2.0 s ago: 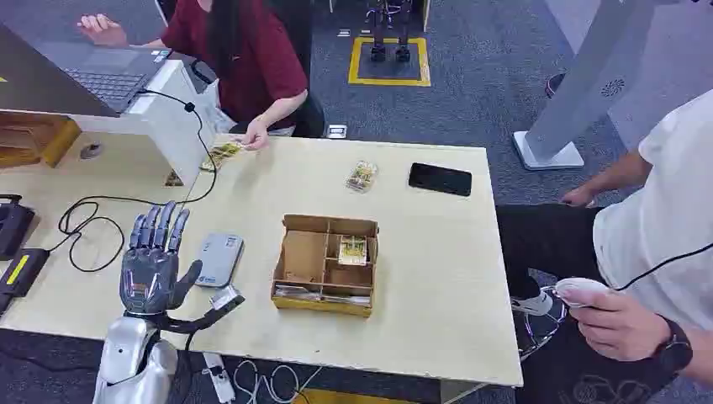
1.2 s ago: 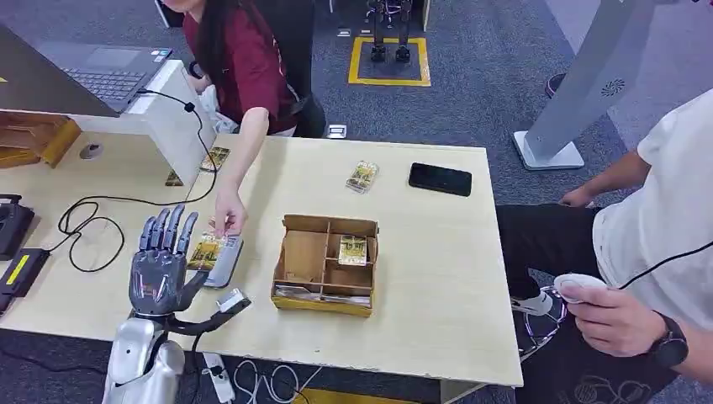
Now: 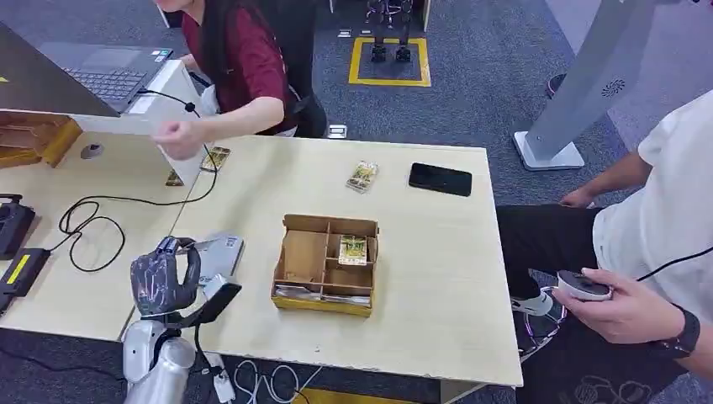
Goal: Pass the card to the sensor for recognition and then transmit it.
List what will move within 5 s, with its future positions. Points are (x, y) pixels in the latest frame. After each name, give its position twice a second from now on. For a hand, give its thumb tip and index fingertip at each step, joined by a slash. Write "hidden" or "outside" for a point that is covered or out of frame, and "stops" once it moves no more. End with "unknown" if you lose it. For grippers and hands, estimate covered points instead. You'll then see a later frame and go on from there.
yellow printed card: (200, 244) (212, 234) (209, 235) (205, 243) (196, 251) (196, 251) (202, 239) (189, 203) (190, 199) (191, 195) (204, 174)
five-fingered robot hand: (193, 249)/(187, 241) (202, 239)/(195, 230) (199, 239)/(192, 229) (195, 246)/(188, 236) (189, 253)/(181, 243) (194, 255)/(187, 243) (198, 244)/(189, 231) (183, 208)/(166, 199) (184, 204)/(168, 196) (185, 201)/(170, 193) (198, 228)/(172, 187)
right hand of person in red: (157, 137)/(155, 142) (2, 9)/(0, 22) (49, 28)/(31, 10) (132, 79)/(129, 73) (253, 156)/(256, 167) (270, 170)/(275, 183) (267, 165)/(270, 176) (246, 151)/(248, 162) (228, 169)/(227, 178) (209, 186)/(207, 194) (209, 171)/(210, 179)
right hand of operator, with wristwatch: (583, 271)/(554, 291) (574, 269)/(540, 291) (584, 283)/(551, 307) (599, 297)/(564, 321) (578, 300)/(550, 326) (563, 289)/(539, 313) (562, 258)/(534, 279) (534, 245)/(514, 265) (538, 246)/(517, 264) (541, 247)/(520, 263) (631, 229)/(612, 237)

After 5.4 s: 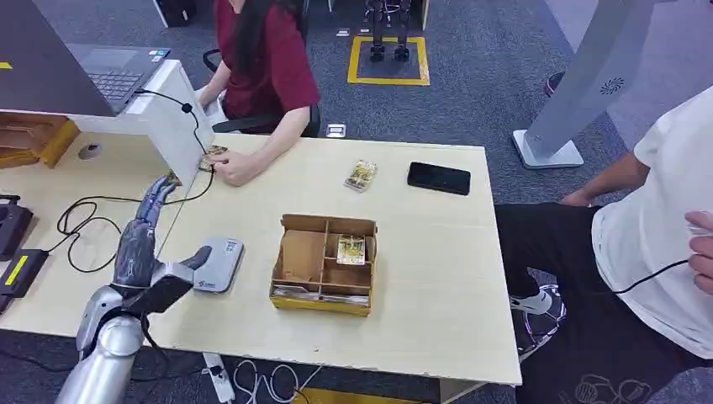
thin golden card: hidden hidden hidden hidden hidden hidden hidden hidden hidden (252, 237) (231, 208)
five-fingered robot hand: (208, 249)/(174, 182) (265, 307)/(264, 250) (311, 333)/(333, 286) (319, 316)/(345, 274) (306, 303)/(329, 257) (290, 292)/(303, 242) (288, 290)/(301, 244) (273, 275)/(283, 243) (257, 261)/(264, 242) (240, 241)/(244, 229) (219, 213)/(221, 200)
right hand of person in red: (209, 158)/(213, 166) (216, 155)/(220, 163) (221, 157)/(221, 165) (222, 158)/(217, 167) (224, 151)/(218, 159) (219, 143)/(213, 154) (219, 143)/(213, 156) (219, 146)/(211, 160) (219, 149)/(210, 164) (217, 151)/(209, 166) (214, 153)/(209, 165)
right hand of operator, with wristwatch: (702, 215)/(686, 217) (685, 199)/(666, 198) (661, 191)/(637, 189) (638, 203)/(611, 202) (632, 214)/(605, 215) (635, 219)/(608, 219) (637, 221)/(609, 222) outside outside outside outside

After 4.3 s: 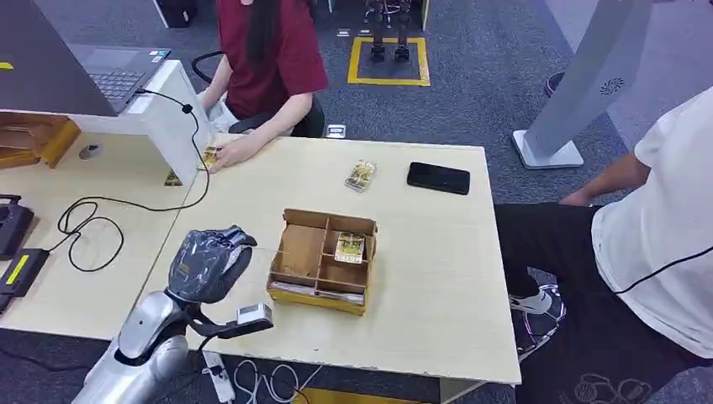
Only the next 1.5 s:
thin golden card: (261, 249) (239, 220) (218, 191) (196, 162)
five-fingered robot hand: (248, 252)/(253, 241) (227, 224)/(230, 212) (206, 196)/(208, 183) (185, 167)/(185, 154)

